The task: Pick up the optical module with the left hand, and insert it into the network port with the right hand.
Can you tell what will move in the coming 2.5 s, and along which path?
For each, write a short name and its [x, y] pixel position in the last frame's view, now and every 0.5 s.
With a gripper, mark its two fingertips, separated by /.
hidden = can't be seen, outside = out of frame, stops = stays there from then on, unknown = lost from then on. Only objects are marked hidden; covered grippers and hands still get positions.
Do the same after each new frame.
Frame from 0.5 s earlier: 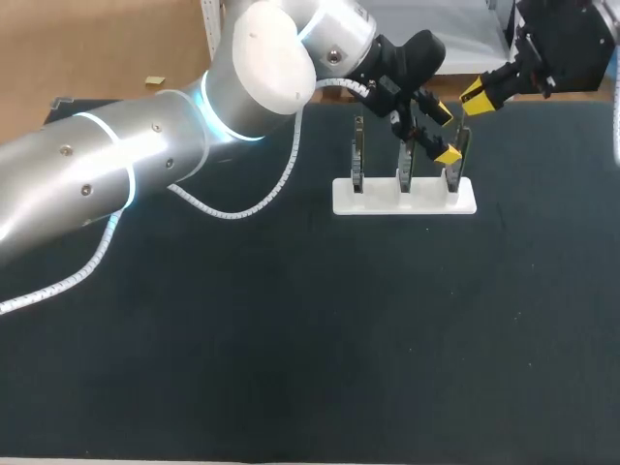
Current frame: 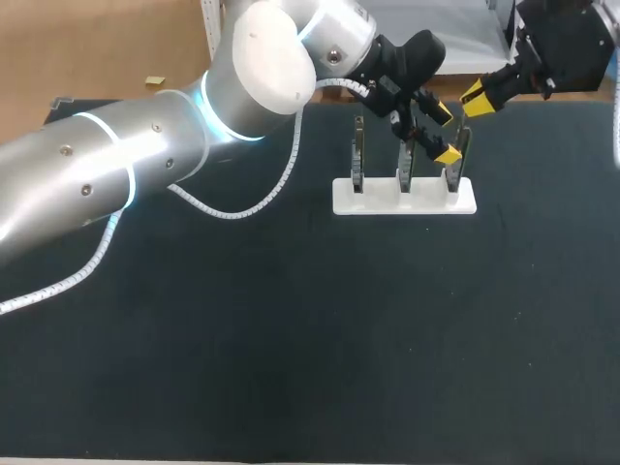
robot's right gripper: [466, 111]/[465, 107] [467, 113]/[462, 93] [484, 94]/[475, 76] [471, 92]/[471, 92] [468, 98]/[468, 98] [465, 109]/[465, 109]

